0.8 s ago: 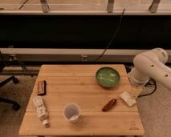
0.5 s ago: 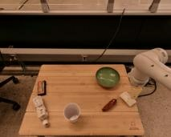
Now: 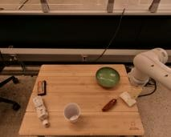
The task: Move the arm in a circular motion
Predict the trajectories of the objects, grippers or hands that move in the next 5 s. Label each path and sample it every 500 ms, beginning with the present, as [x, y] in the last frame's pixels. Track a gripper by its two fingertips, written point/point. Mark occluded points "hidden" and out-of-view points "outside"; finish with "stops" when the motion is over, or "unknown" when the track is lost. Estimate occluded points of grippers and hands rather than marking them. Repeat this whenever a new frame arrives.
robot's right gripper: [132, 98]/[127, 79] [132, 98]/[127, 79] [130, 97]/[125, 78] [116, 94]/[111, 75] [107, 89]/[101, 72] [105, 84]/[97, 68] [100, 88]/[91, 73] [100, 87]/[91, 72] [97, 88]/[92, 79] [90, 76]/[89, 75] [82, 79]/[81, 78]

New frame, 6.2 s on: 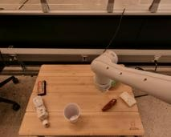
robot's right gripper: [100, 96]/[99, 95] [118, 96]/[118, 95] [131, 90]/[130, 89] [128, 80]/[128, 79] [120, 75]/[120, 75] [114, 74]/[113, 73] [107, 74]/[107, 74] [101, 76]/[100, 76] [86, 87]/[85, 87] [86, 103]/[85, 102] [105, 105]/[103, 104]

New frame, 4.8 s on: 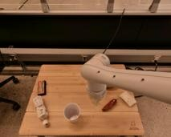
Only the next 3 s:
robot's right gripper: [96, 106]/[95, 105] [117, 102]/[116, 101] [124, 89]/[124, 88] [114, 76]/[113, 76] [96, 74]/[96, 73] [80, 78]/[80, 78] [71, 92]/[70, 92]

